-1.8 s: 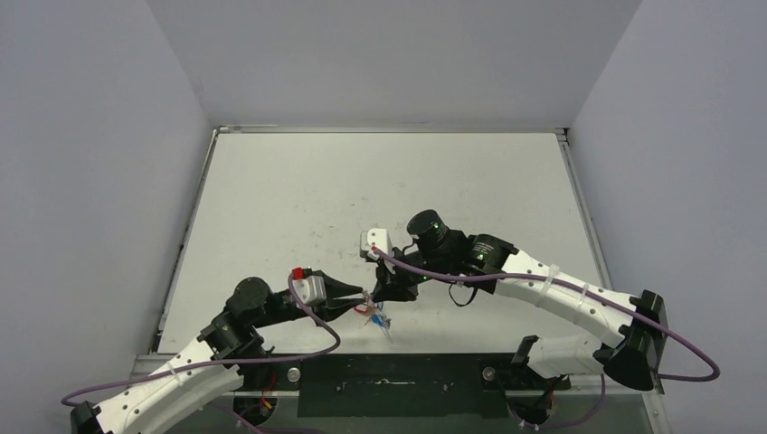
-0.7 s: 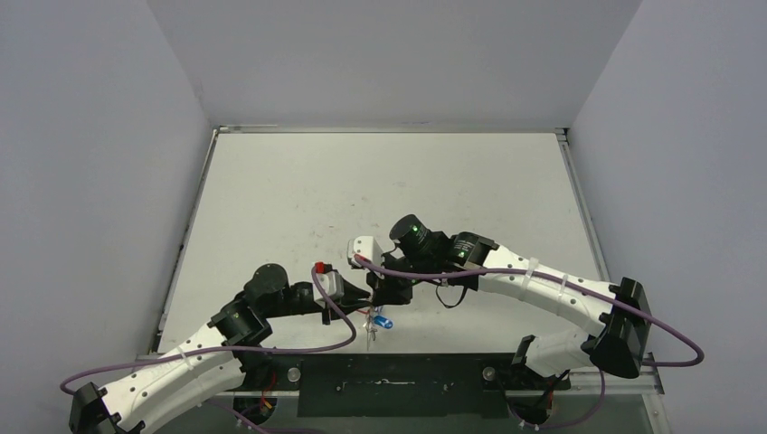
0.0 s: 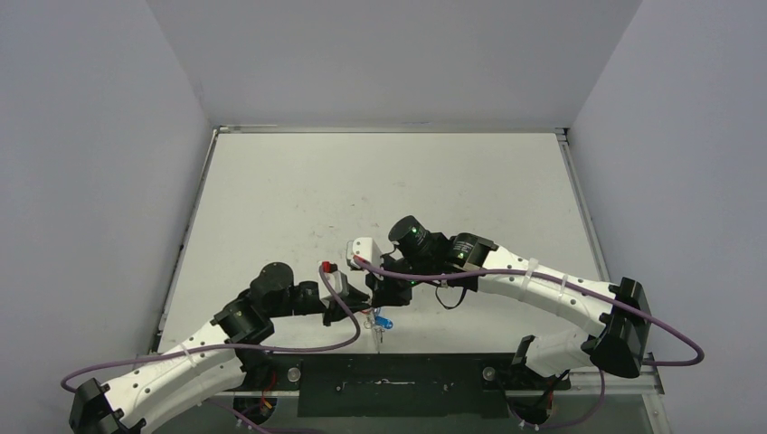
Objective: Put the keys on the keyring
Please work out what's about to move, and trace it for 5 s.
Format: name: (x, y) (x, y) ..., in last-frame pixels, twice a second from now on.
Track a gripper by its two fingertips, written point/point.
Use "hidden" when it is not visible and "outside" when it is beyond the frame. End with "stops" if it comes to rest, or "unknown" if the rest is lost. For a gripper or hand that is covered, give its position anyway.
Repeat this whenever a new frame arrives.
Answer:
key with red tag: (367, 313) (365, 314) (364, 314) (362, 315) (358, 316) (354, 318) (353, 319) (348, 321) (350, 317) stops

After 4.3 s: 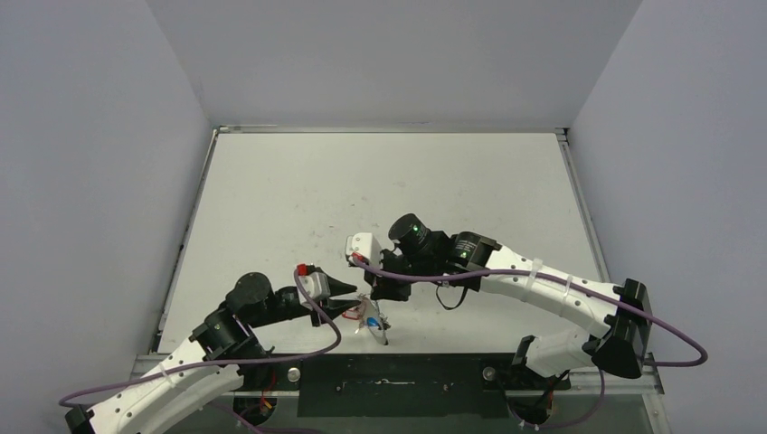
large flat metal keyring: (373, 319) (369, 320) (364, 320) (366, 320) (366, 320) (369, 321) (366, 320) stops
robot's right gripper: (371, 297)/(371, 294) (368, 303)/(369, 300) (367, 304)/(367, 301) (369, 303)/(369, 299) (378, 295)/(382, 273) (369, 300)/(370, 288) (369, 303)/(369, 295) (365, 300)/(365, 297) (362, 300)/(362, 298) (359, 305)/(360, 299) (366, 306)/(366, 288)

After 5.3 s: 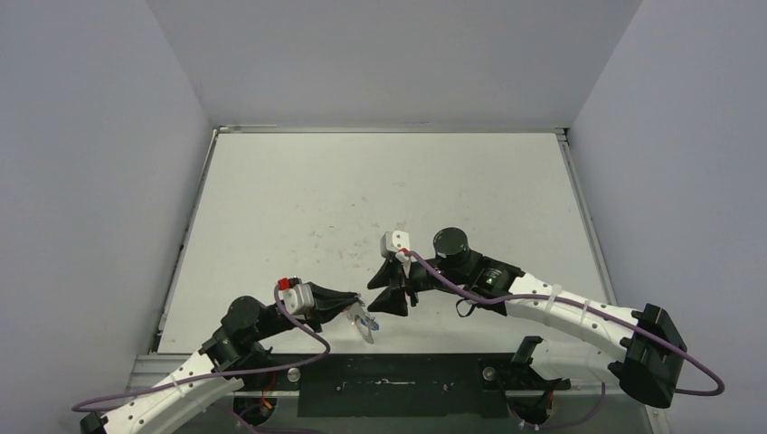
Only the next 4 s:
large flat metal keyring: (361, 320) (361, 302) (357, 276) (357, 266) stops
key with blue tag: (370, 324) (363, 311) (352, 294) stops
key with red tag: (351, 315) (338, 307) (325, 301) stops
robot's left gripper: (357, 294)/(358, 297) (355, 279)/(356, 281) (355, 246)/(357, 247) (315, 205)/(346, 217) (252, 223)/(290, 223) (248, 243)/(284, 243) (245, 222)/(280, 221) stops
robot's right gripper: (368, 307)/(367, 287) (382, 278)/(394, 248) (420, 246)/(449, 228) (461, 236)/(496, 231) (492, 238)/(530, 242) (501, 237)/(538, 242) (502, 227)/(539, 231) (493, 211)/(528, 215) (491, 218)/(526, 221)

